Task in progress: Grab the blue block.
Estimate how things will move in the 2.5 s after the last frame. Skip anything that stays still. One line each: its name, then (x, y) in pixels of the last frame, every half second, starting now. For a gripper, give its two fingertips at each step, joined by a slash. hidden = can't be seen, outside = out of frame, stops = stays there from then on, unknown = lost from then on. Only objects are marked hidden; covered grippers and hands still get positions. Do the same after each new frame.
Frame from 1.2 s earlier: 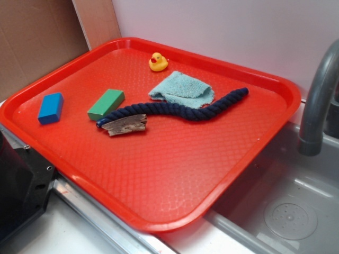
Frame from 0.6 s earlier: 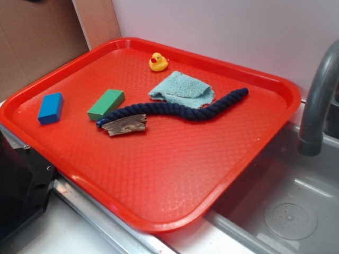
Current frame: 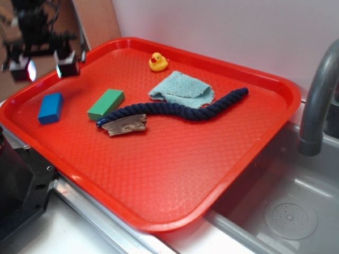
blue block: (51, 108) (49, 111) (45, 118) stops
robot's right gripper: (31, 74)/(67, 72) (38, 109)/(74, 99) (36, 82)/(73, 76) (28, 94)/(59, 99) (44, 113)/(72, 122) (45, 111)/(68, 121)

